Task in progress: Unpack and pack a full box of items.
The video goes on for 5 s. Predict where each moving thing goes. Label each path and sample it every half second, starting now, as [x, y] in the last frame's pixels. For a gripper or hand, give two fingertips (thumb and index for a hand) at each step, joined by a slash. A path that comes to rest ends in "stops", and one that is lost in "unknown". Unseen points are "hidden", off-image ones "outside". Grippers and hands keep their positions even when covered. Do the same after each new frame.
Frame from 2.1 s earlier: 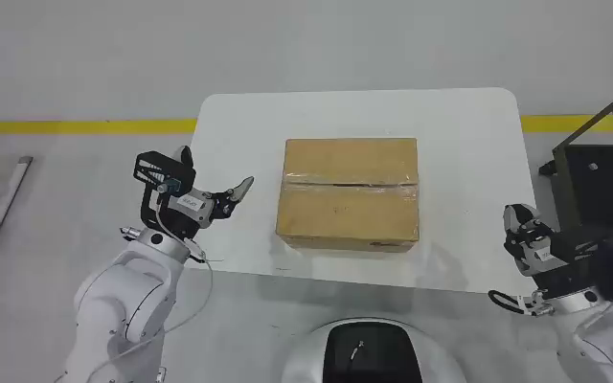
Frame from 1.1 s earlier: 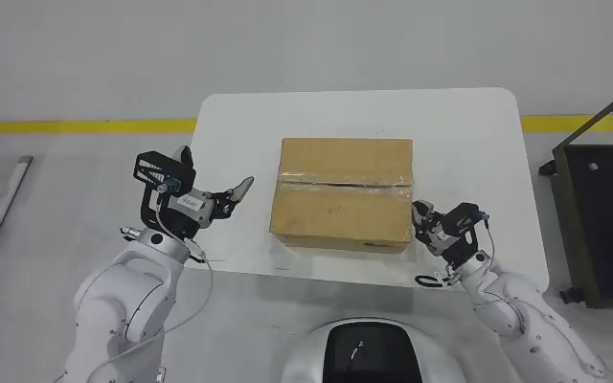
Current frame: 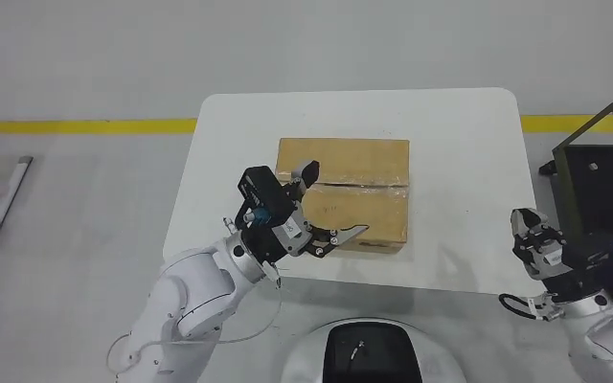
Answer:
clear packing tape strip: [341, 184] [341, 184] [341, 184] [341, 184] [341, 184] [341, 184] [341, 184] [340, 184] [332, 181] [314, 172] [268, 163]
person's hand: outside outside outside outside outside outside outside outside [47, 220]/[40, 228] [11, 282]/[21, 290] outside
robot's left gripper: [314, 161]/[369, 233] [326, 162]/[385, 232] [404, 176]/[441, 252] [406, 165]/[443, 239] [401, 160]/[431, 228] [384, 154]/[406, 216] [385, 165]/[396, 211] [385, 161]/[393, 212] [383, 169]/[386, 189] [356, 148]/[357, 149] [253, 111]/[253, 111]
robot's right gripper: [515, 209]/[516, 209] [522, 218]/[523, 218] [540, 217]/[540, 217] [535, 220]/[536, 219] [522, 221]/[523, 221] [524, 222]/[525, 222] [524, 222]/[525, 222] [531, 222]/[532, 222] [532, 222]/[533, 221] [524, 219]/[525, 219] [510, 215]/[510, 215]

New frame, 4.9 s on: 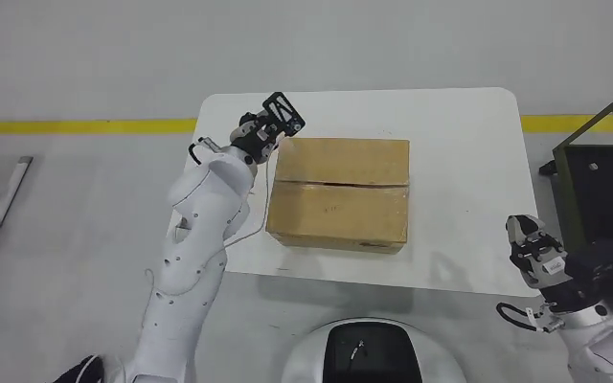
brown cardboard box: [339, 194] [339, 194] [339, 194] [339, 194] [339, 194] [339, 194] [339, 194] [339, 194] [340, 195] [343, 200] [347, 204]
clear packing tape strip: [275, 164] [242, 162] [224, 158] [209, 154] [197, 150] hidden hidden hidden [249, 181] [253, 183] [256, 186]
robot's left gripper: [274, 114]/[274, 114] [198, 122]/[198, 122] [160, 132]/[185, 154] [109, 128]/[174, 160] [96, 122]/[171, 132] [109, 105]/[186, 130] [275, 108]/[324, 163] [343, 143]/[362, 206] [329, 124]/[336, 184] [337, 128]/[340, 185] [341, 155]/[341, 160]
robot's right gripper: [511, 215]/[512, 215] [509, 214]/[509, 214] [509, 212]/[510, 211] [502, 210]/[503, 210] [494, 205]/[494, 205] [440, 199]/[441, 199] [483, 203]/[483, 203] [503, 210]/[503, 210] [514, 213]/[515, 212] stops

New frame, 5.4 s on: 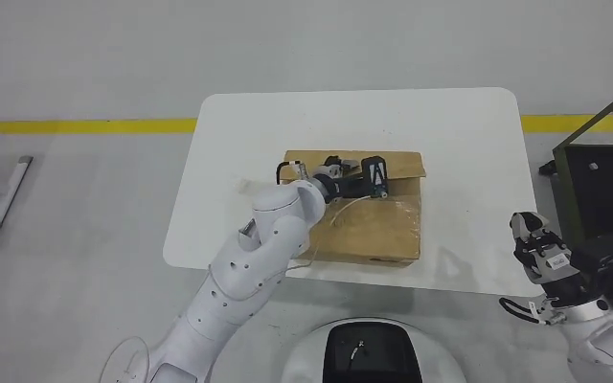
brown cardboard box: [350, 208] [350, 204] [350, 192] [350, 183] stops
robot's left gripper: [352, 165]/[352, 167] [348, 92]/[353, 151] [343, 82]/[345, 141] [335, 54]/[355, 119] [300, 87]/[339, 150] [274, 110]/[317, 169] stops
robot's right gripper: [516, 213]/[517, 213] [517, 213]/[518, 213] [519, 217]/[519, 217] [526, 211]/[527, 211] [486, 219]/[486, 218] [475, 222]/[475, 222] [423, 214]/[423, 214] [424, 224]/[432, 202] [427, 210]/[435, 187] [407, 211]/[412, 189] [407, 230]/[407, 203]

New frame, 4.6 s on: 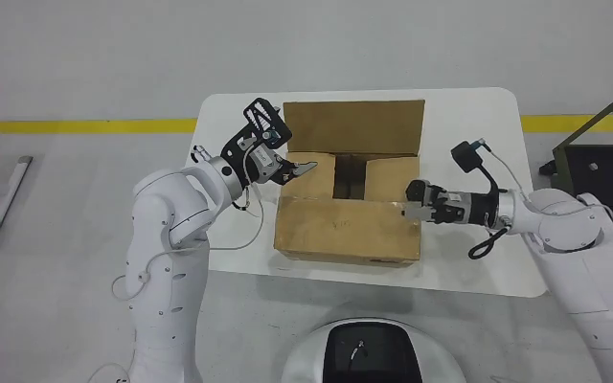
brown cardboard box: [350, 183] [351, 185] [351, 187] [350, 187] [349, 187] [348, 182] [347, 170] [348, 172] [348, 177] [349, 186] [350, 189]
robot's left gripper: [274, 109]/[317, 169] [274, 109]/[317, 169] [261, 124]/[306, 173] [253, 130]/[299, 173] [253, 130]/[299, 173] [247, 124]/[297, 168] [243, 121]/[294, 165] stops
robot's right gripper: [405, 216]/[409, 193] [405, 235]/[404, 206] [391, 244]/[392, 220] [391, 230]/[391, 230] [392, 232]/[392, 231] [392, 224]/[392, 224] [404, 210]/[404, 210] [410, 270]/[406, 210] [426, 321]/[410, 244] [433, 320]/[418, 254] [496, 221]/[511, 160]

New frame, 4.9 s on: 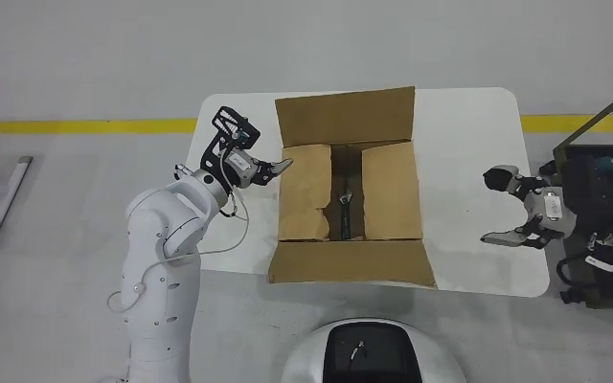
robot's left gripper: [243, 121]/[294, 165] [243, 121]/[294, 165] [243, 121]/[294, 165] [243, 121]/[294, 165] [269, 112]/[320, 162] [314, 135]/[358, 187] [296, 124]/[348, 172] [306, 145]/[364, 187] [310, 149]/[367, 191] [307, 163]/[354, 203] [299, 169]/[332, 201]
robot's right gripper: [483, 242]/[487, 170] [485, 188]/[498, 176] [496, 165]/[497, 165] [460, 156]/[461, 156] [465, 148]/[465, 147] [461, 147]/[461, 147] [451, 145]/[452, 145] [444, 151]/[444, 150] [442, 153]/[442, 153] [437, 158]/[437, 158] [434, 155]/[435, 155]

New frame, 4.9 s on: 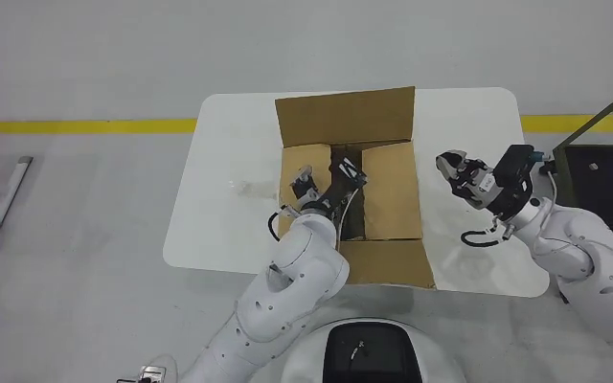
brown cardboard box: [350, 189] [350, 189] [348, 188] [342, 186] [336, 185] [338, 185] [339, 185] [341, 185] stops
robot's left gripper: [297, 167]/[337, 205] [311, 180]/[313, 181] [267, 155]/[309, 183] [200, 158]/[259, 186] [175, 168]/[235, 193] [174, 155]/[242, 178] [271, 121]/[345, 154] [371, 174]/[426, 202] [355, 173]/[411, 199] [333, 187]/[384, 195] [342, 194]/[389, 196]
robot's right gripper: [437, 156]/[437, 156] [403, 180]/[403, 180] [401, 181]/[401, 181] [400, 182]/[400, 182] [402, 186]/[402, 185] [412, 164]/[412, 164] [449, 147]/[449, 146] [457, 160]/[457, 160] [438, 174]/[438, 173] [428, 185]/[428, 184] [426, 187]/[426, 187]

